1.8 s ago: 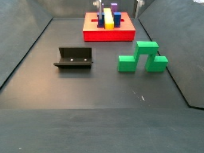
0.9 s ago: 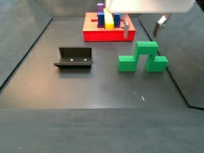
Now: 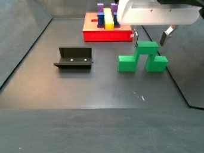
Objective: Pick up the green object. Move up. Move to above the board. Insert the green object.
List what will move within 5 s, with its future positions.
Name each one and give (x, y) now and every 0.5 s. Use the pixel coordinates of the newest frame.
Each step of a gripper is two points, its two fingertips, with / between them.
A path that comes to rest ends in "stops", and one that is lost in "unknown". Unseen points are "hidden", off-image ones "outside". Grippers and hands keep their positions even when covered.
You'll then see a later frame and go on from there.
green arch-shaped block: (143, 57) (143, 58) (144, 58) (145, 57) (146, 57) (145, 56) (148, 45) (153, 28) (159, 5) hidden hidden
gripper: (134, 45)/(160, 45) (134, 52)/(159, 52) (134, 54)/(159, 53) (140, 53)/(152, 53) (140, 53)/(152, 53) (141, 52)/(152, 52) (144, 42)/(155, 42) (155, 2)/(170, 2) outside outside outside

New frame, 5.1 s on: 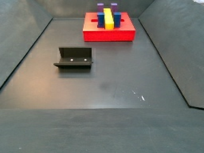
green arch-shaped block: hidden hidden (105, 1) (105, 3) (106, 6) (108, 6) (108, 8) (107, 10) (108, 10) (108, 12) (108, 16)
gripper: outside outside outside outside outside outside (104, 3)/(112, 2) (102, 4)/(110, 4) (104, 4)/(112, 4) (103, 7)/(111, 7) (104, 12)/(111, 12)

